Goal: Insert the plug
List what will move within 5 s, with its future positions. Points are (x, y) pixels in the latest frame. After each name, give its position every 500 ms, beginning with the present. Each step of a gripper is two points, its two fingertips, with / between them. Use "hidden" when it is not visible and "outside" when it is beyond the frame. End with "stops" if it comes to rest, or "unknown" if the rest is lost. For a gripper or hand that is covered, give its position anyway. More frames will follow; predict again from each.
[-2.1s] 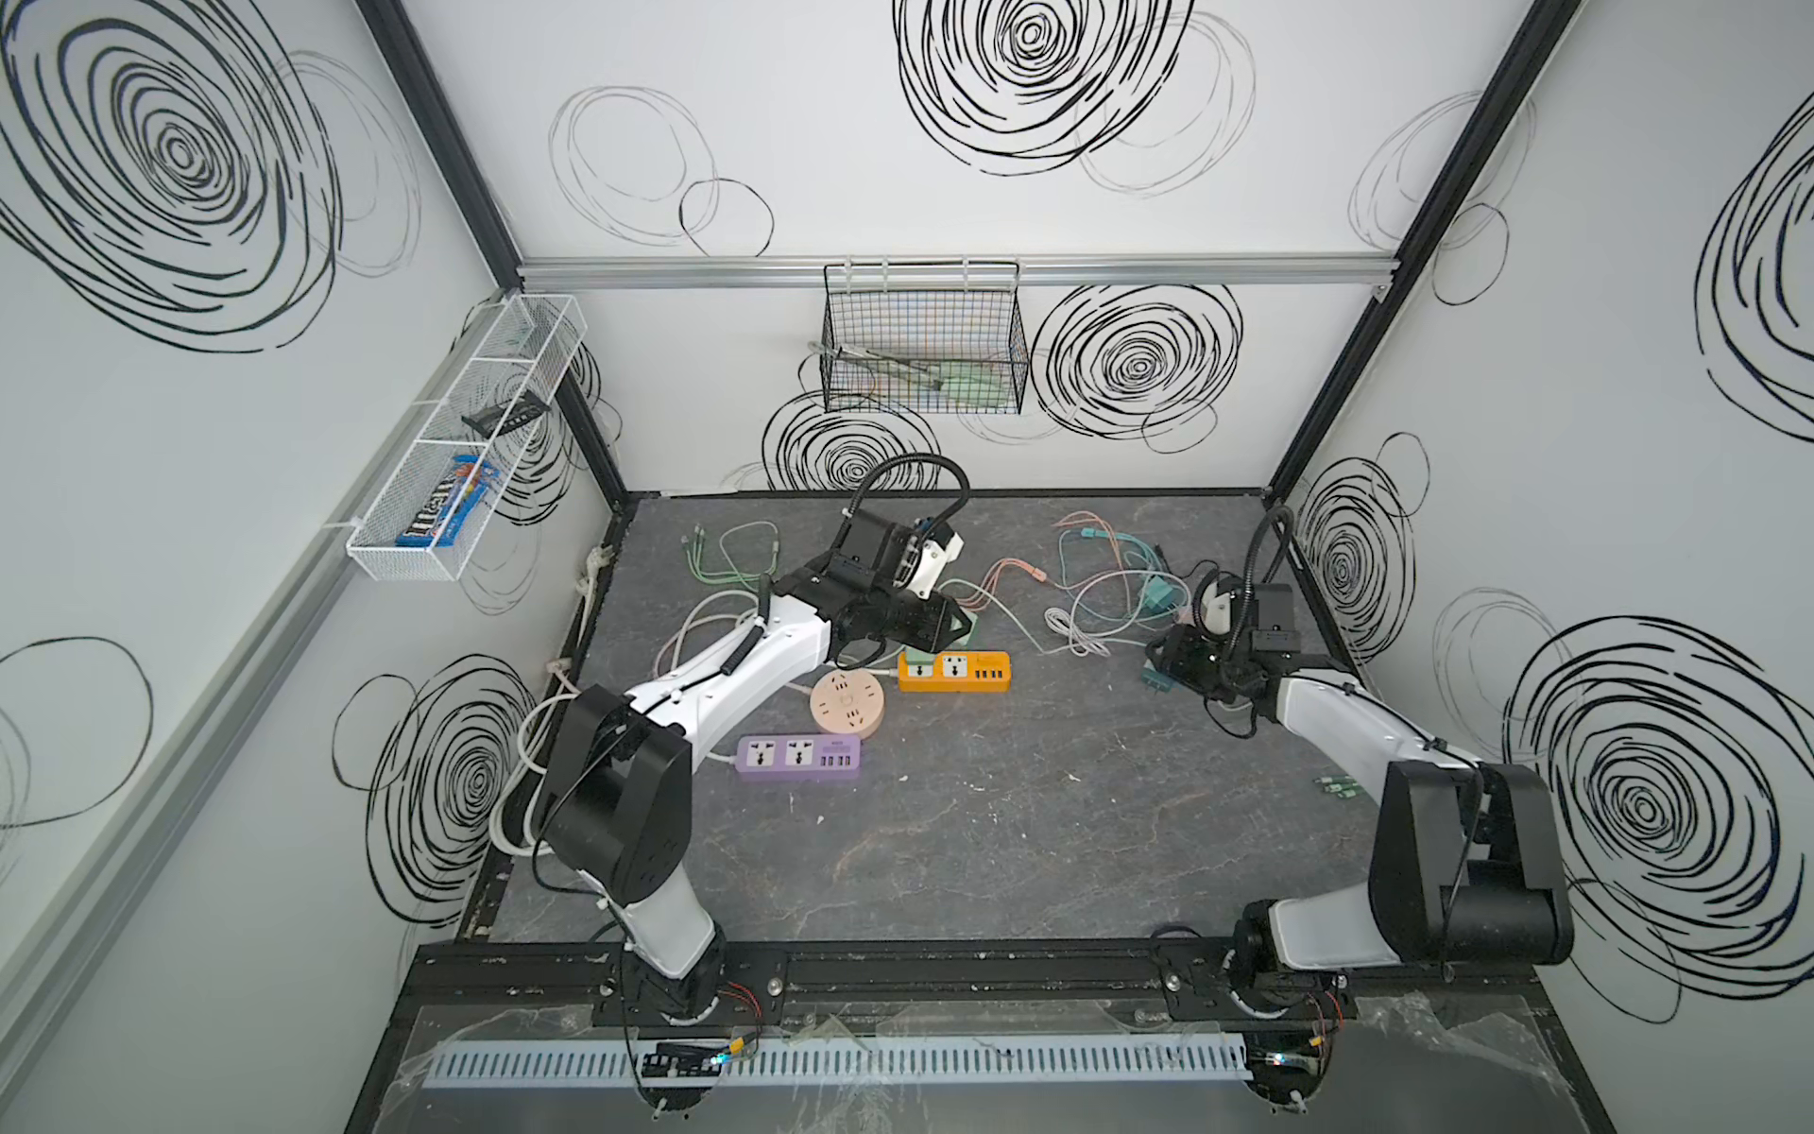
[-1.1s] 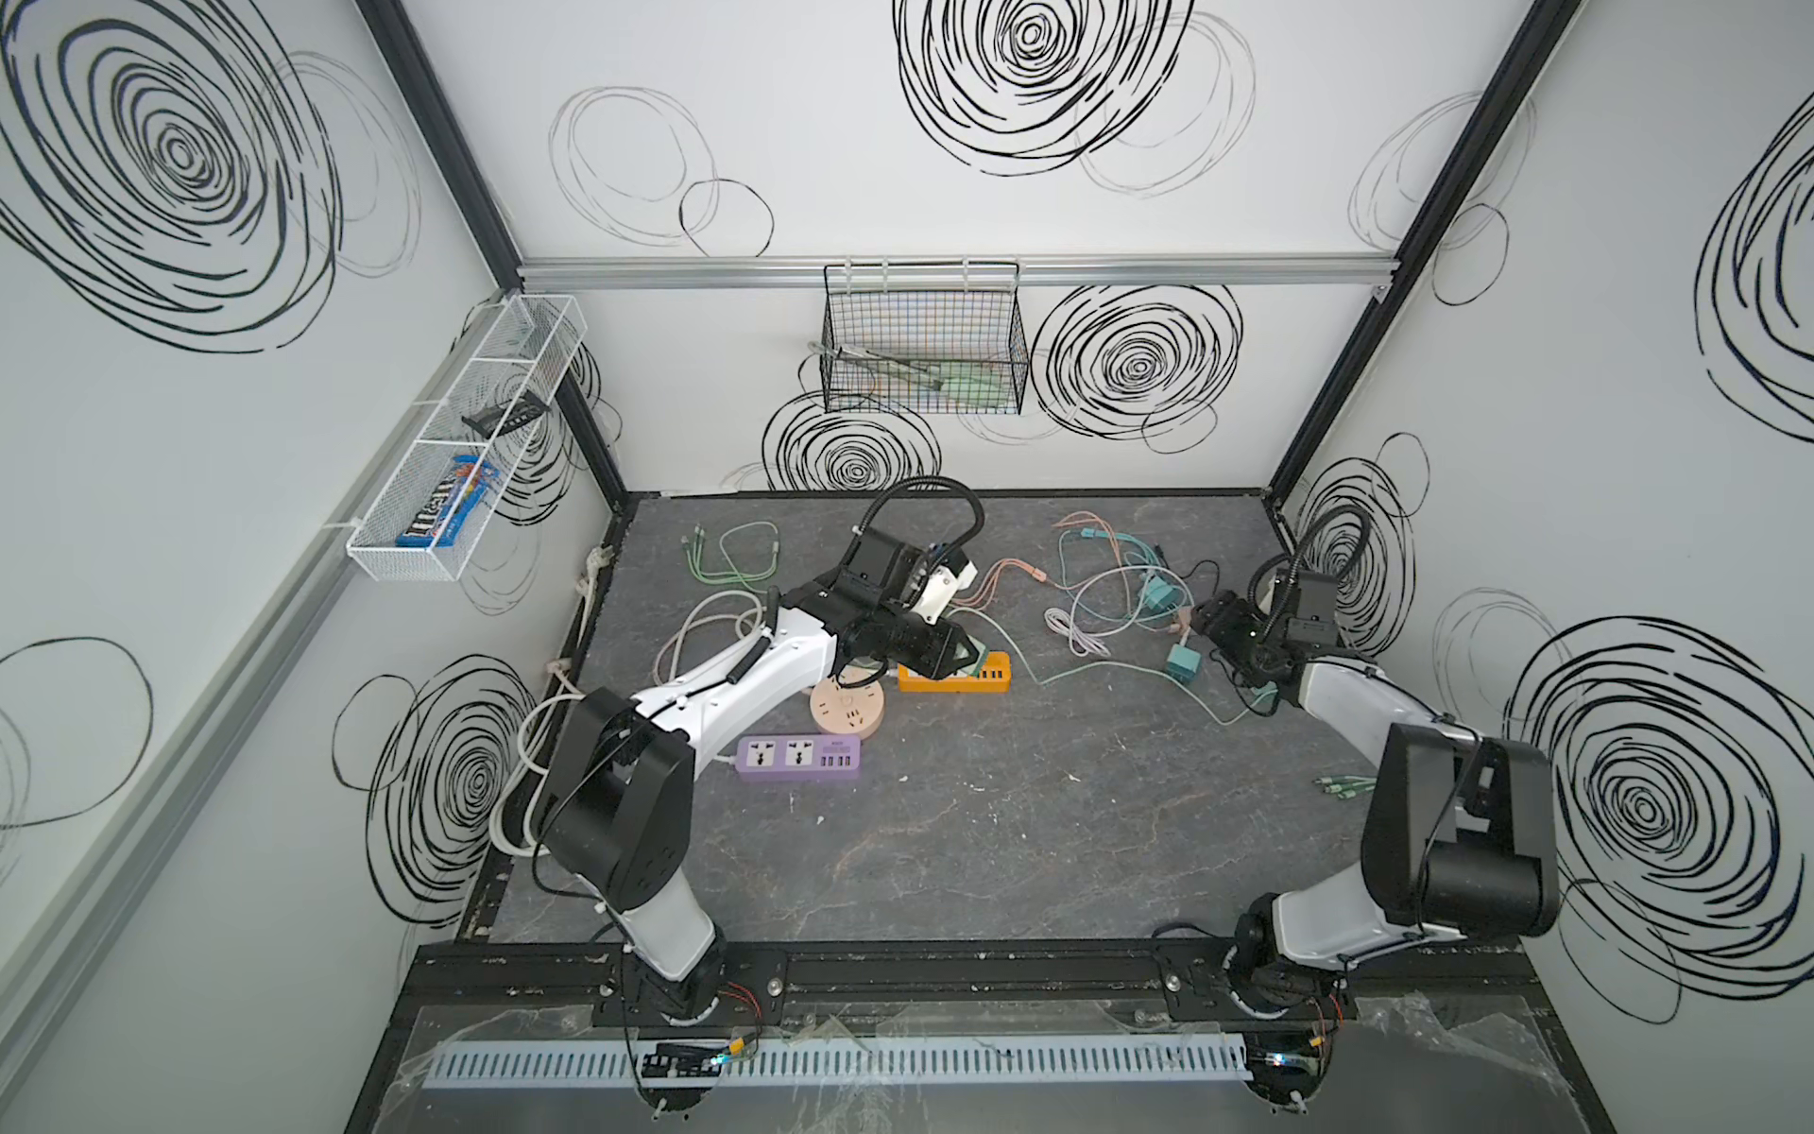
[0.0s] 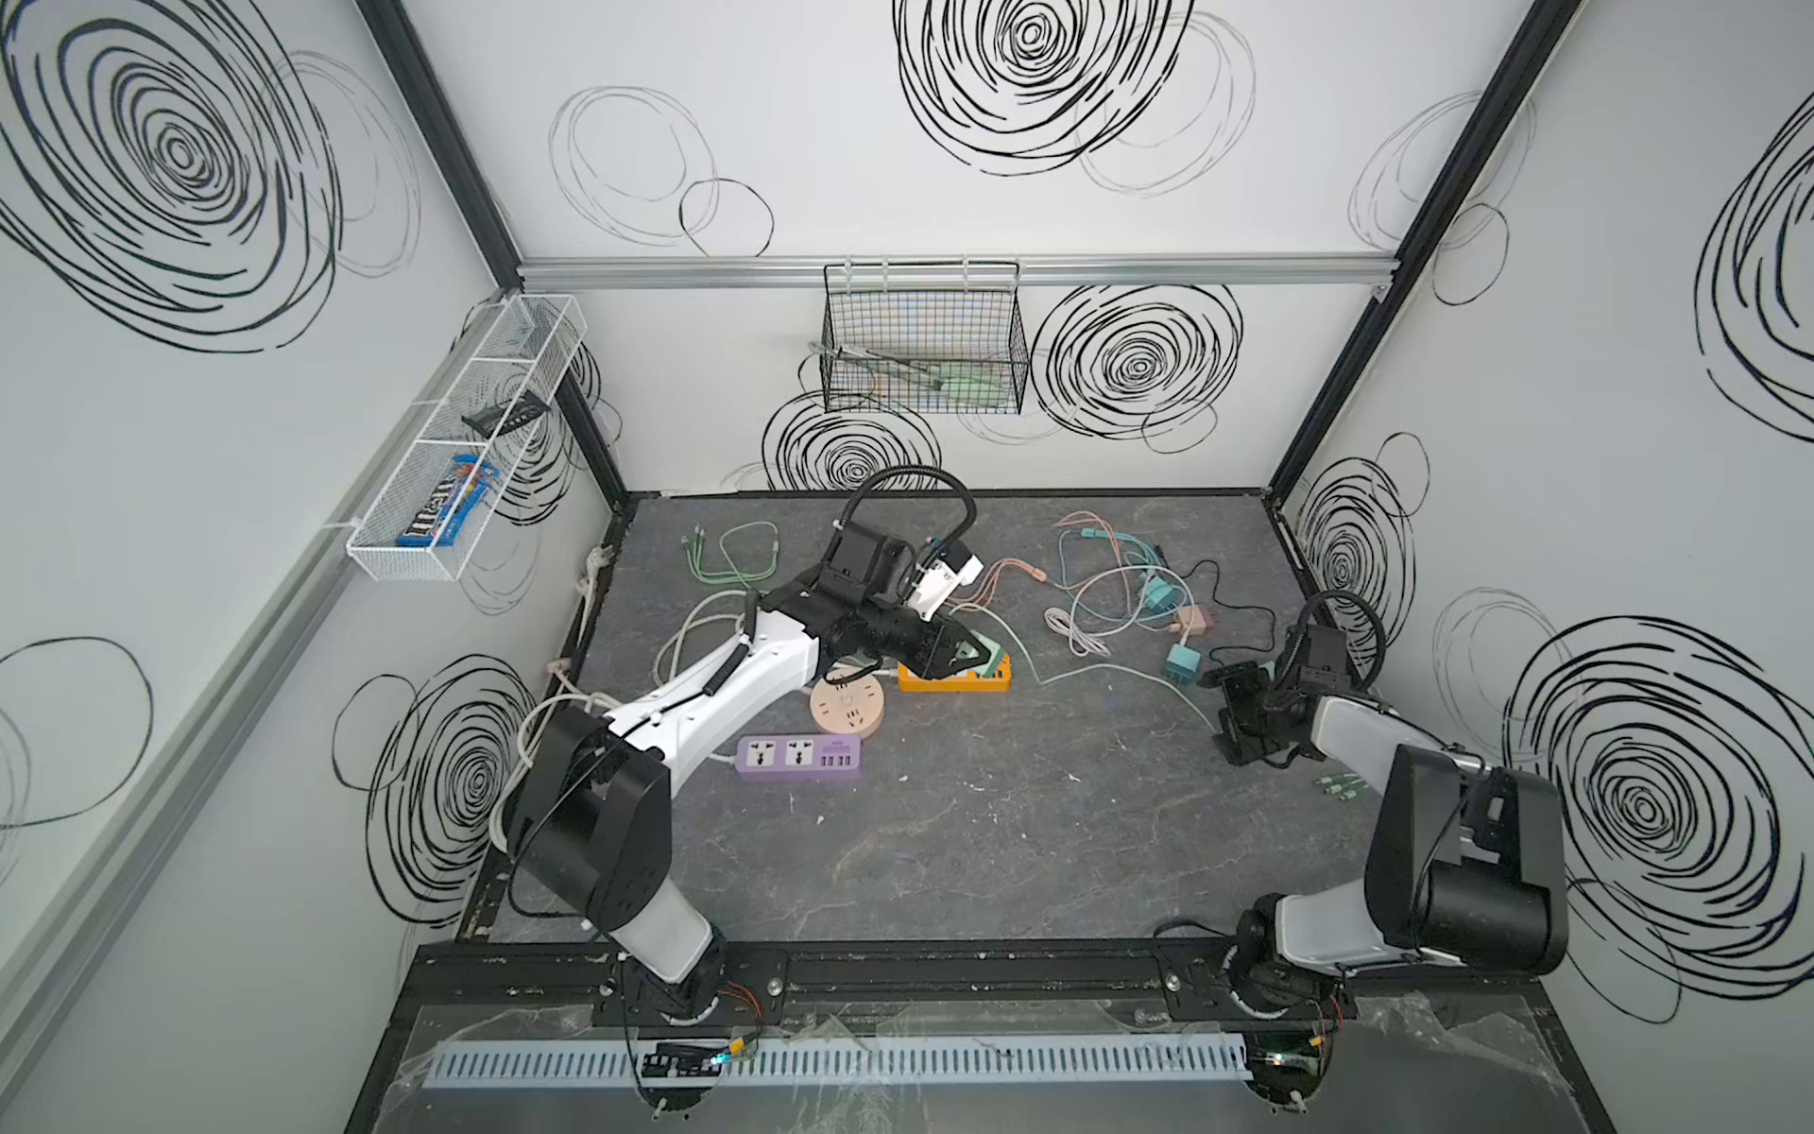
light green charger plug: (981, 652) (985, 658) (993, 662) (985, 646) (936, 617) (887, 601) (889, 599) (912, 578) (944, 585) (954, 559) (952, 539)
light green cable: (1105, 666) (1104, 666) (1115, 646) (1100, 593) (1010, 562) (904, 541) (880, 555) (875, 570) (886, 578) stops
left gripper: (978, 666)/(989, 646) (983, 672)/(994, 652) (993, 678)/(1005, 658) (984, 664)/(997, 644) (933, 635)/(947, 615) (885, 617)/(899, 595) (889, 613)/(903, 593) (912, 595)/(926, 573) (944, 600)/(958, 581) (954, 575)/(968, 555) (952, 553)/(966, 534)
right gripper: (1222, 743)/(1207, 680) (1223, 725)/(1217, 707) (1257, 654)/(1249, 636) (1224, 547)/(1216, 528) (1075, 476)/(1066, 456) (939, 472)/(929, 451) (963, 547)/(945, 518) (1045, 577)/(1025, 539) (1101, 610)/(1083, 566) (1062, 637)/(1035, 595) (983, 634)/(950, 596)

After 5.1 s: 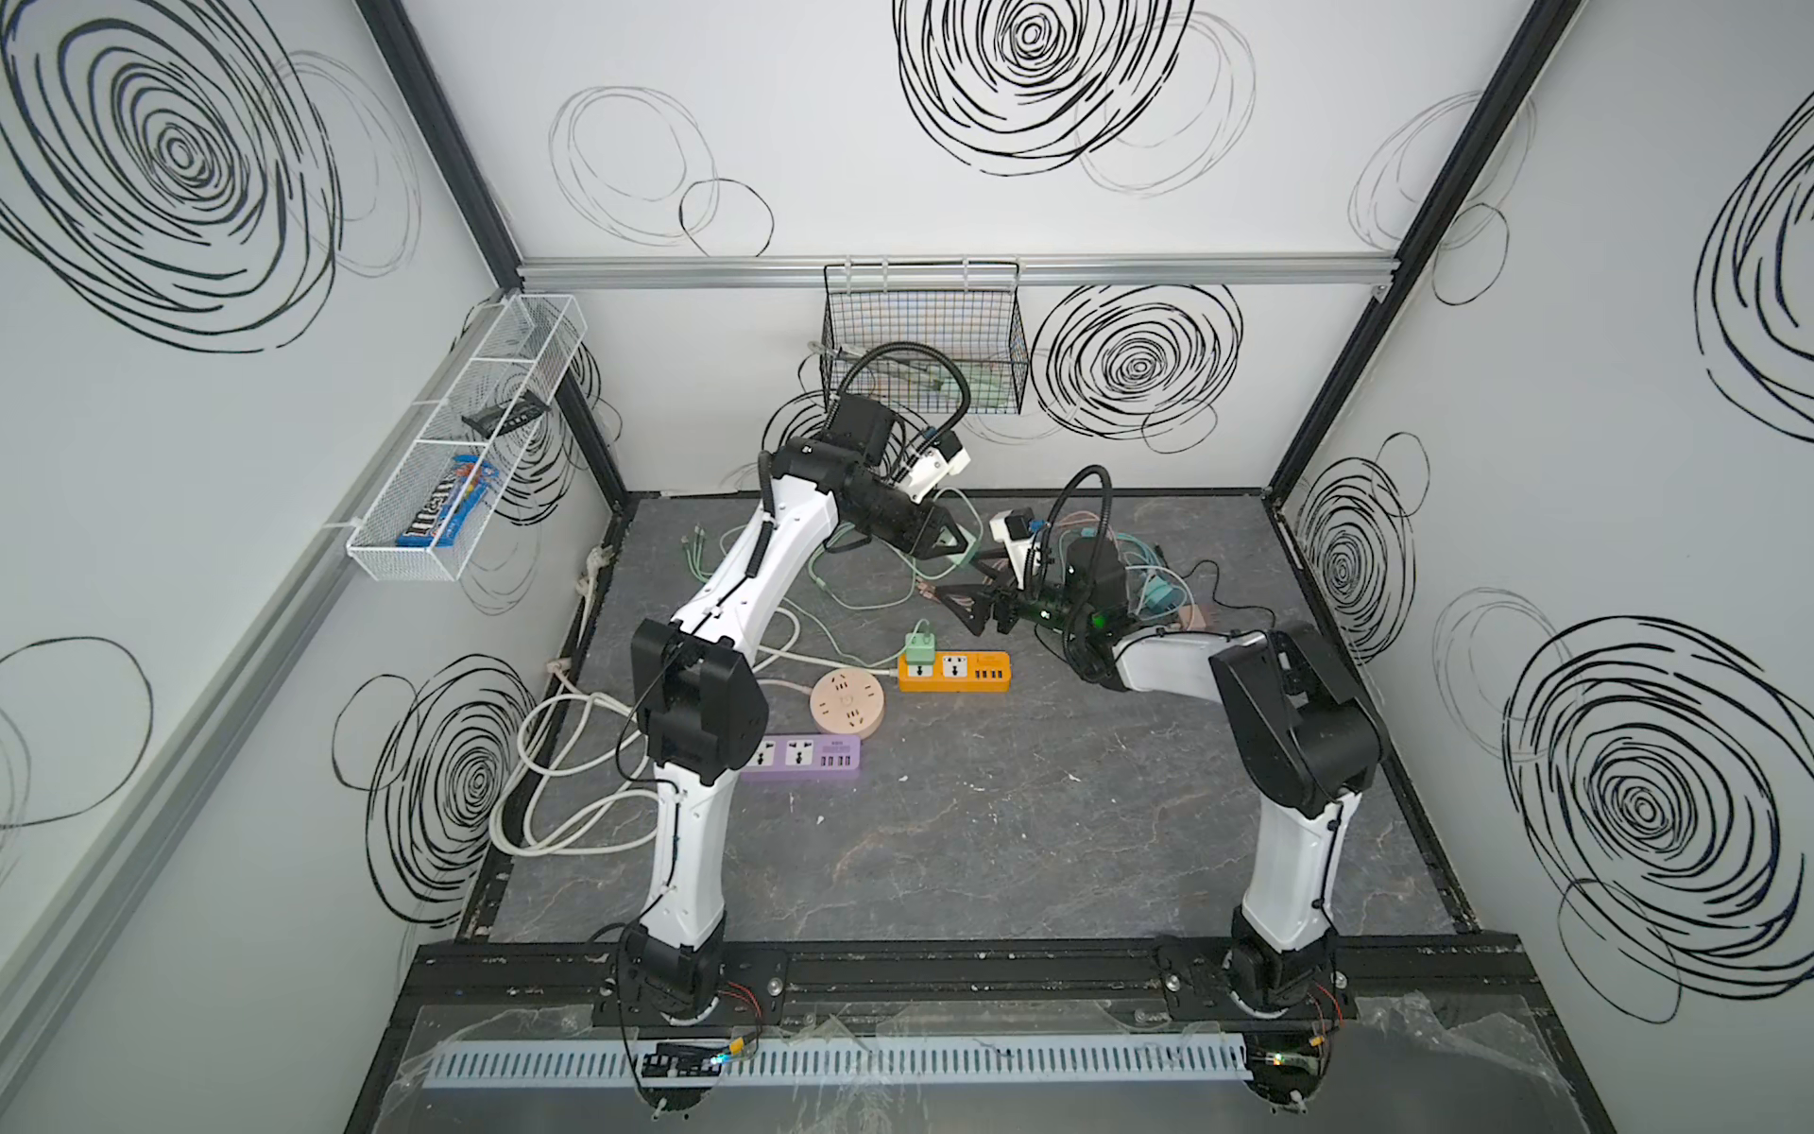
light green charger plug: (952, 539) (952, 561) (952, 583) (958, 618) (955, 637) stops
light green cable: (890, 567) (885, 567) (879, 567) (860, 556) stops
left gripper: (952, 553)/(966, 533) (952, 575)/(966, 555) (952, 597)/(966, 577) (950, 630)/(972, 621) (944, 645)/(970, 640) (944, 648)/(969, 642) (944, 651)/(969, 645) (944, 657)/(973, 650) (944, 650)/(982, 638) (944, 672)/(979, 637) (948, 712)/(980, 670)
right gripper: (969, 629)/(935, 593) (986, 599)/(959, 564) (1002, 569)/(982, 535) (1024, 570)/(1013, 541) (1029, 572)/(1017, 544) (1029, 574)/(1017, 546) (1028, 576)/(1017, 548) (1024, 578)/(1012, 549) (1020, 583)/(1005, 550) (1043, 608)/(1026, 572) (1062, 644)/(1043, 607)

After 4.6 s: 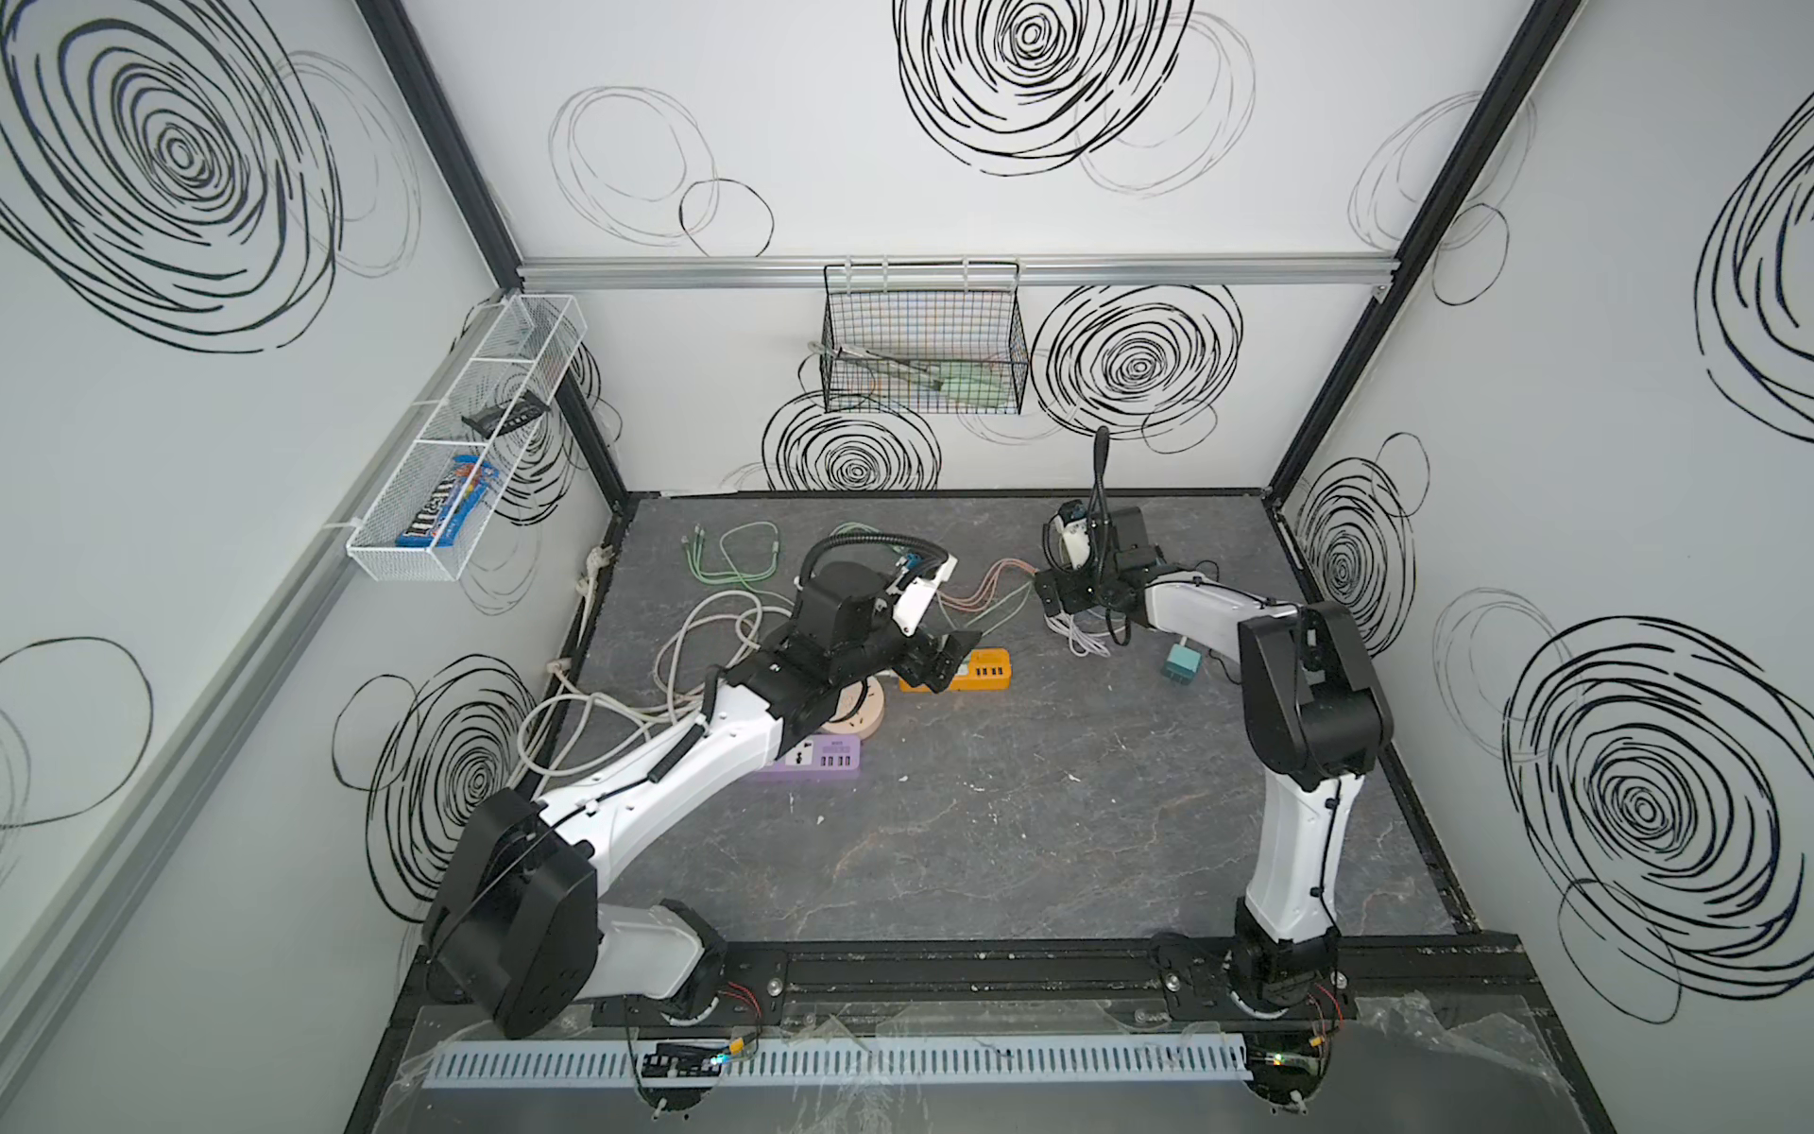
light green charger plug: (955, 649) (955, 649) (955, 649) (955, 646) (955, 629) (952, 604) stops
light green charger plug: hidden (918, 646) (919, 646) (921, 646) (921, 627) (921, 607) stops
orange power strip: (955, 672) (955, 672) (955, 671) (955, 669) (955, 652) (952, 627) stops
left gripper: (944, 683)/(978, 641) (949, 723)/(981, 680) (962, 727)/(987, 691) (955, 720)/(975, 689) (955, 692)/(972, 663) (958, 666)/(972, 641) (952, 676)/(966, 645) (927, 697)/(938, 661) (868, 695)/(879, 661) (834, 695)/(850, 665) (846, 688)/(861, 662)
right gripper: (1052, 615)/(1035, 578) (1066, 655)/(1046, 618) (1054, 708)/(1034, 673) (1023, 720)/(1006, 692) (1006, 703)/(995, 675) (992, 672)/(984, 646) (1000, 676)/(990, 646) (1005, 685)/(992, 653) (1014, 696)/(1004, 658) (1024, 694)/(1013, 654) (1028, 683)/(1019, 641)

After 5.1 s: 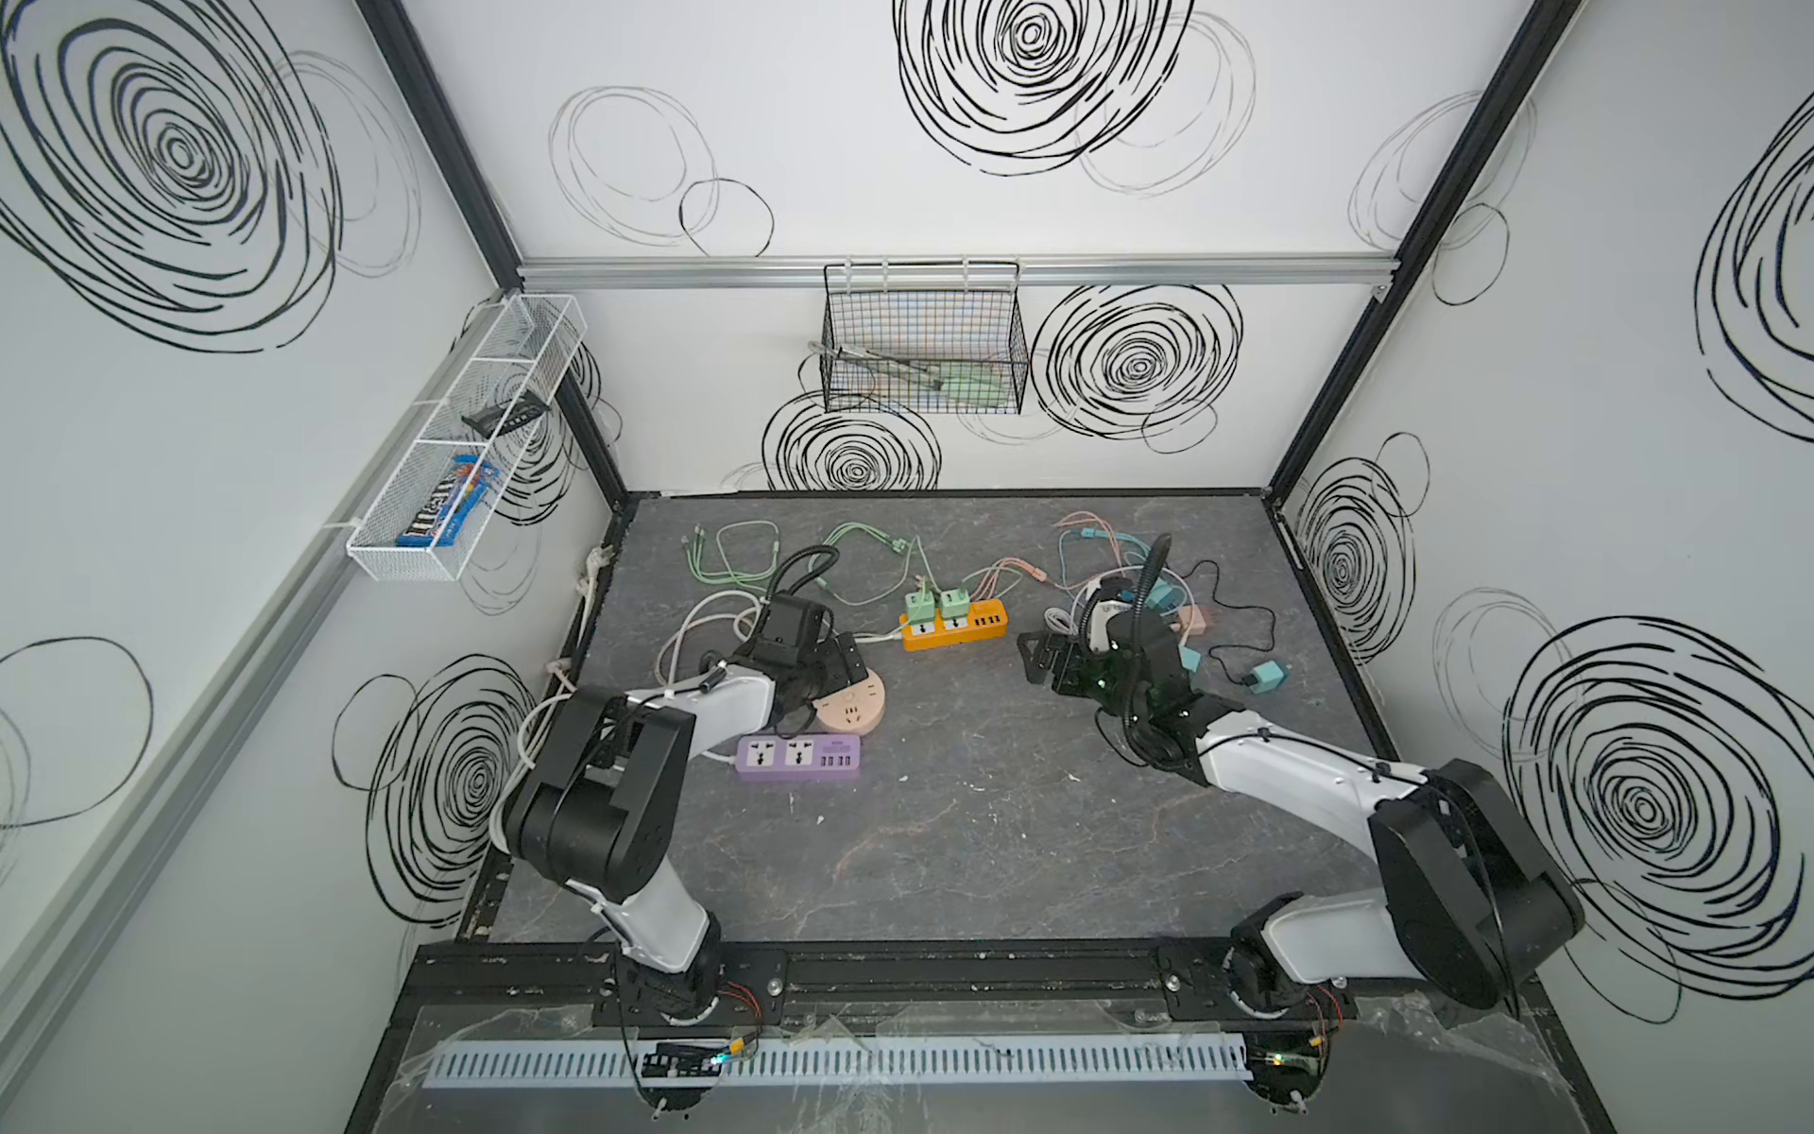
round pink power socket: (848, 703) (918, 706) (981, 717) (1006, 726) (975, 720) stops
teal charger plug: (1182, 661) (1182, 661) hidden hidden hidden hidden hidden hidden hidden (1120, 587) (1070, 620)
white bundled cable: (1077, 629) (1077, 629) (1077, 629) (1077, 629) (1077, 629) (1077, 629) (1077, 629) (1077, 629) (1069, 635) (1060, 641) (1034, 674)
left gripper: (850, 686)/(865, 661) (927, 717)/(938, 678) (992, 734)/(1001, 689) (1017, 751)/(1029, 706) (1006, 737)/(1023, 692) (1001, 733)/(1018, 689) (995, 730)/(1012, 686) (989, 726)/(1006, 683) (984, 695)/(1006, 652) (978, 663)/(1006, 621) (1013, 661)/(1039, 623)
right gripper: (1029, 680)/(1020, 638) (1035, 680)/(1026, 638) (1057, 683)/(1049, 638) (1074, 683)/(1069, 641) (1120, 661)/(1125, 621) (1133, 665)/(1138, 630) (1146, 670)/(1152, 640) (1159, 675)/(1165, 649) (1137, 639)/(1149, 617) (1114, 604)/(1134, 584) (1064, 637)/(1084, 617)

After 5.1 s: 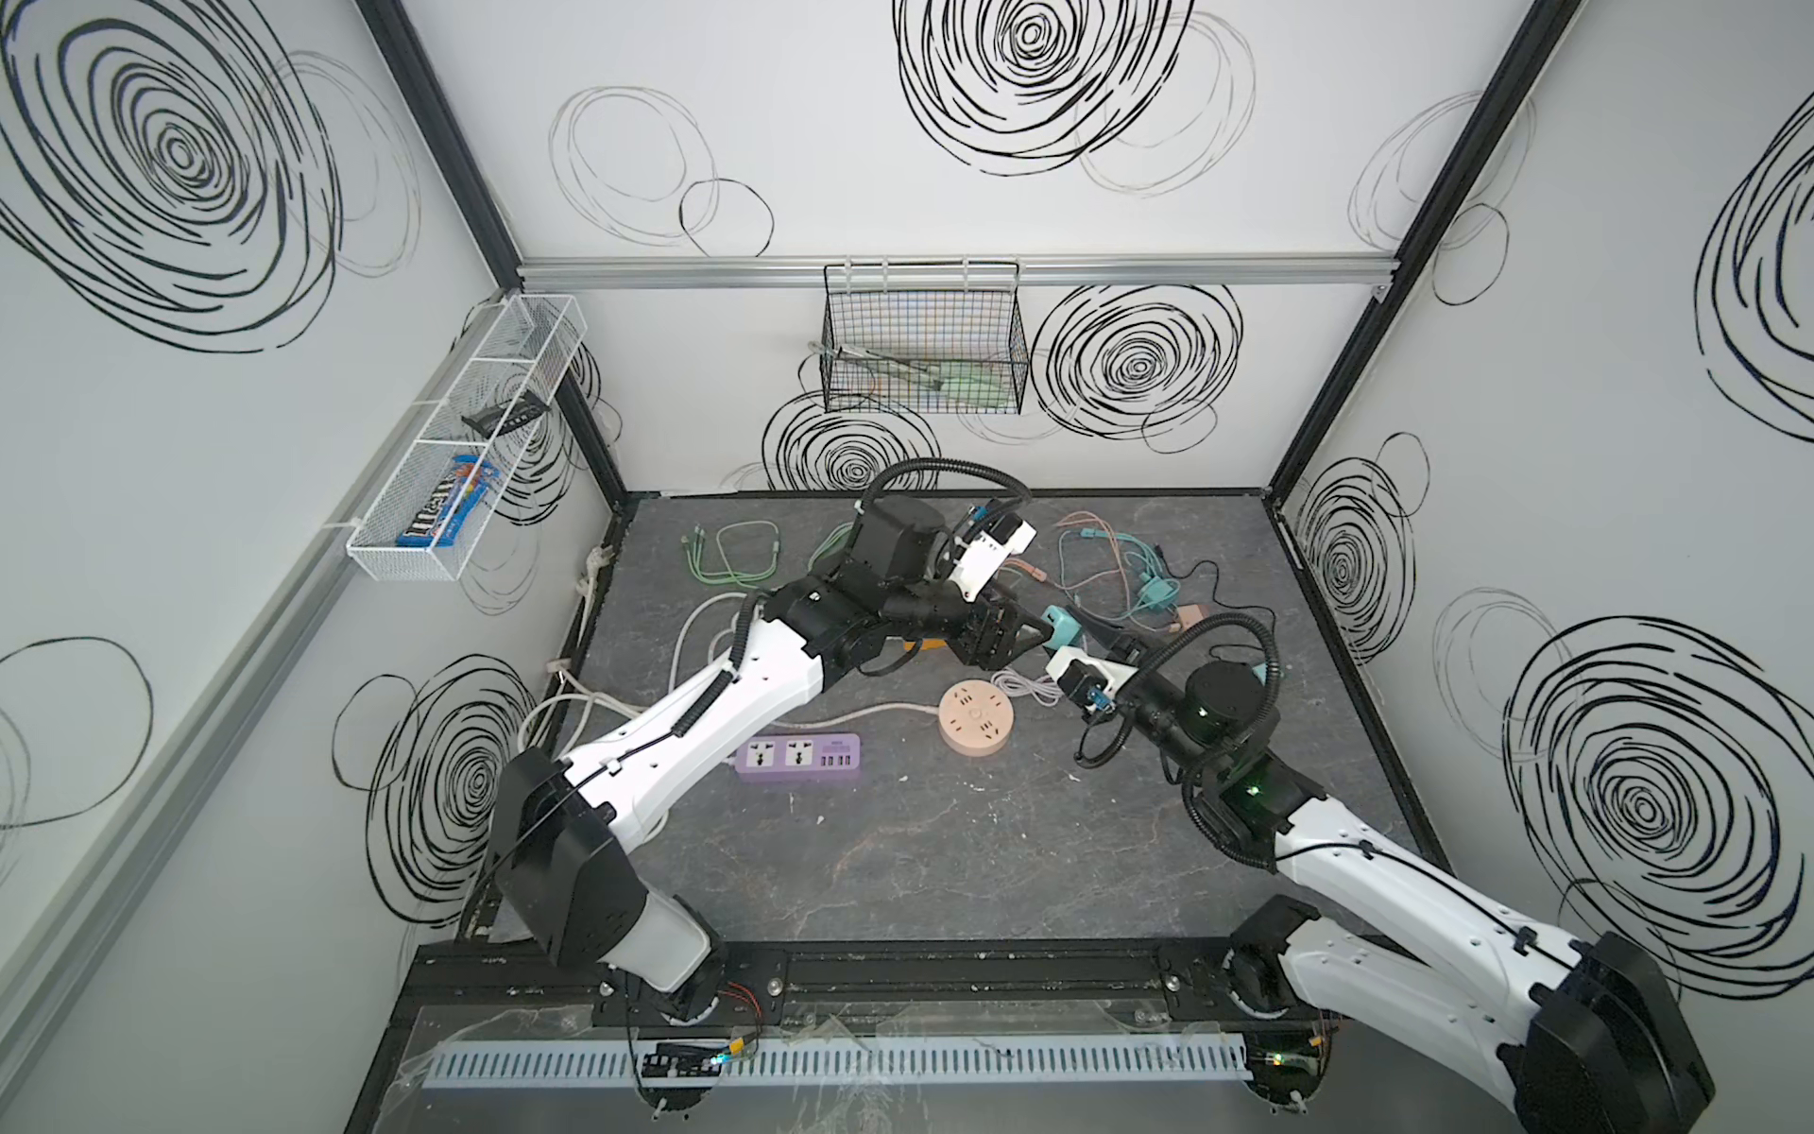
teal charger plug: (1060, 627) (1043, 629) (1036, 624) (1016, 612) (1010, 613) (1000, 615) (976, 596) (890, 521) (765, 485) hidden hidden
white bundled cable: (1029, 680) (1012, 678) (1003, 678) (1027, 680) (1028, 681) (1024, 684) (1027, 672) (988, 618) (832, 625) (723, 652) hidden
left gripper: (1020, 661)/(1046, 624) (1026, 652)/(1052, 621) (1024, 638)/(1039, 613) (1006, 629)/(1020, 604) (1001, 630)/(1015, 604) (990, 631)/(1004, 606) (968, 611)/(977, 589) (889, 541)/(874, 520) (742, 503)/(722, 490) (649, 514)/(633, 504) (833, 590)/(836, 572)
right gripper: (1054, 644)/(1074, 624) (1040, 646)/(1060, 624) (1045, 646)/(1075, 609) (1106, 646)/(1101, 600) (1081, 658)/(1090, 625) (1064, 673)/(1075, 646) (1065, 672)/(1074, 641) (1027, 645)/(1033, 586) (904, 638)/(888, 590) (834, 672)/(802, 626) (952, 674)/(930, 625)

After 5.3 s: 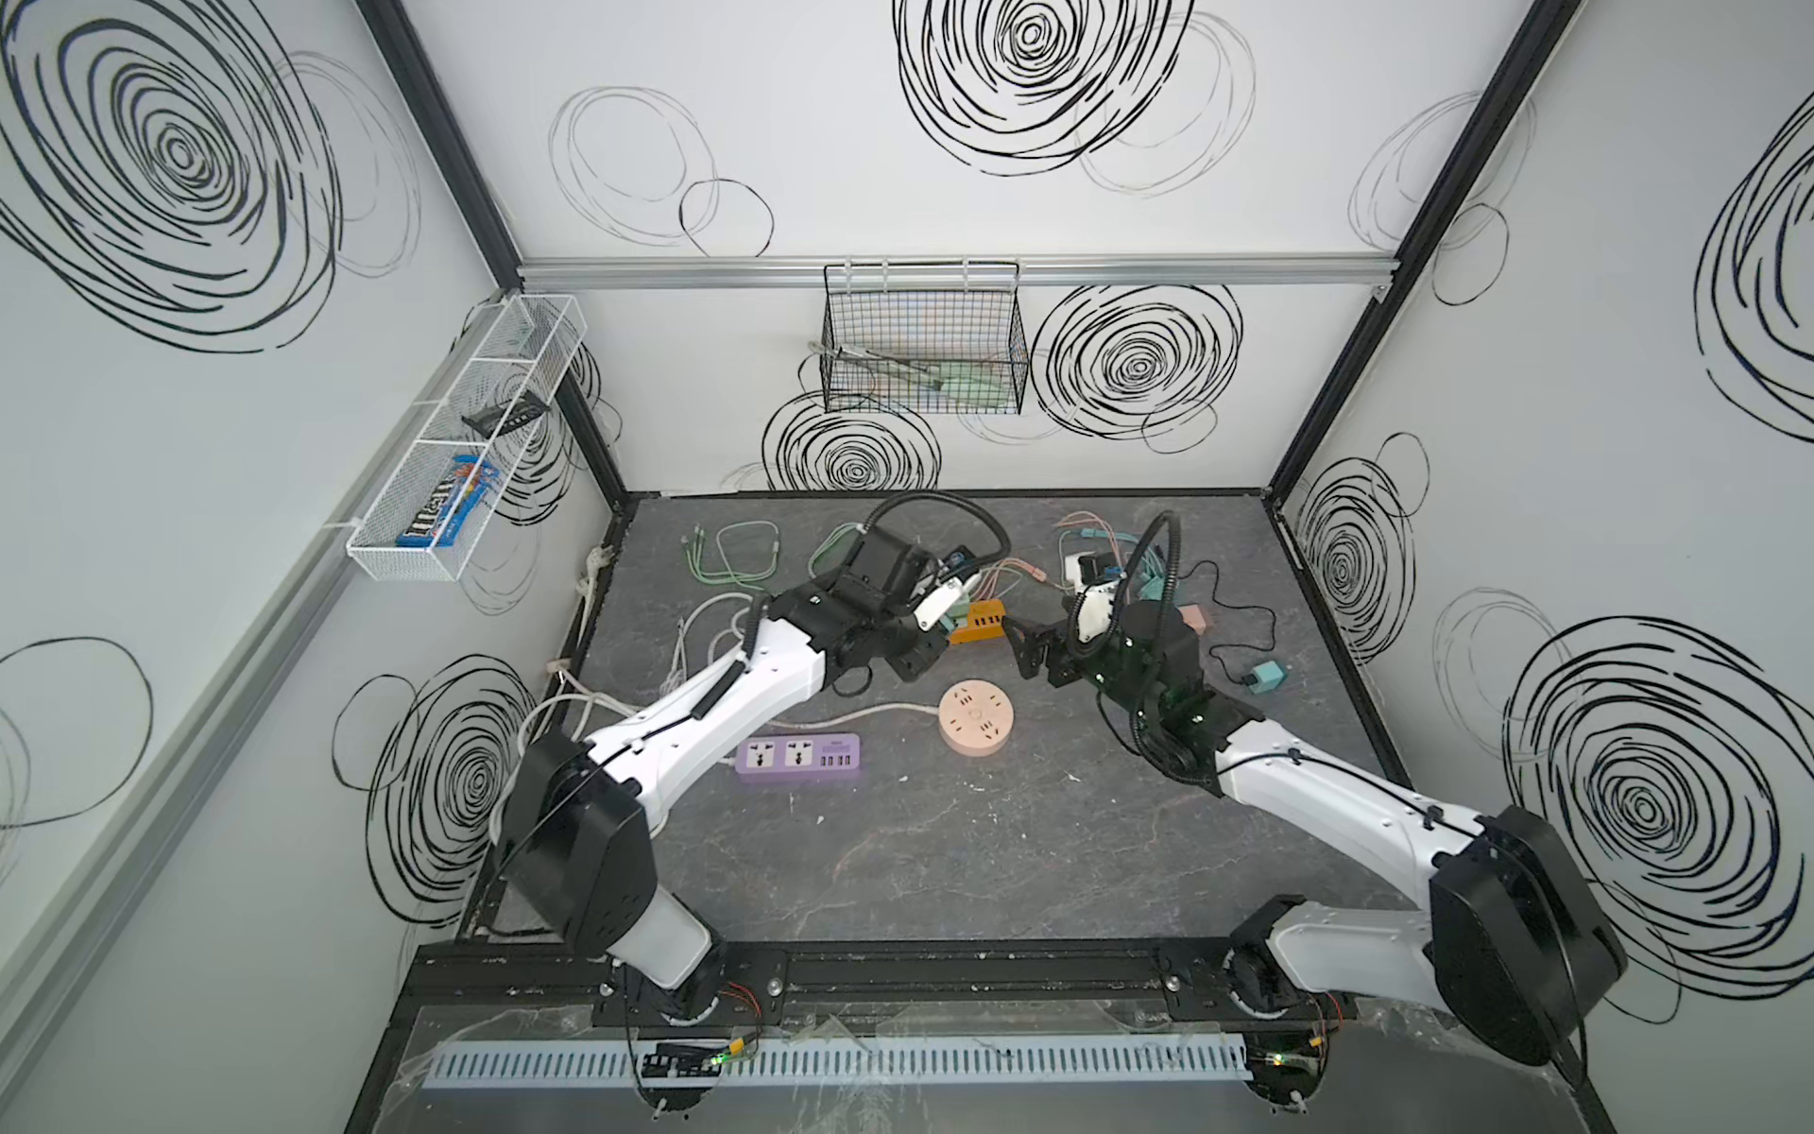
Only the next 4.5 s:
teal charger plug: (952, 615) (959, 661) (964, 689) stops
left gripper: (944, 635)/(958, 612) (953, 678)/(972, 660) (957, 702)/(981, 689) (955, 700)/(981, 689) (956, 699)/(982, 689) (958, 698)/(983, 689) (958, 700)/(984, 689) (955, 700)/(981, 686) (966, 717)/(1001, 700) (978, 683)/(1012, 658)
right gripper: (1023, 675)/(1006, 624) (1059, 675)/(1047, 625) (1078, 676)/(1070, 629) (1074, 680)/(1066, 635) (1073, 680)/(1065, 635) (1072, 680)/(1063, 635) (1071, 680)/(1063, 635) (1074, 680)/(1069, 635) (1100, 658)/(1097, 612) (1171, 649)/(1182, 610)

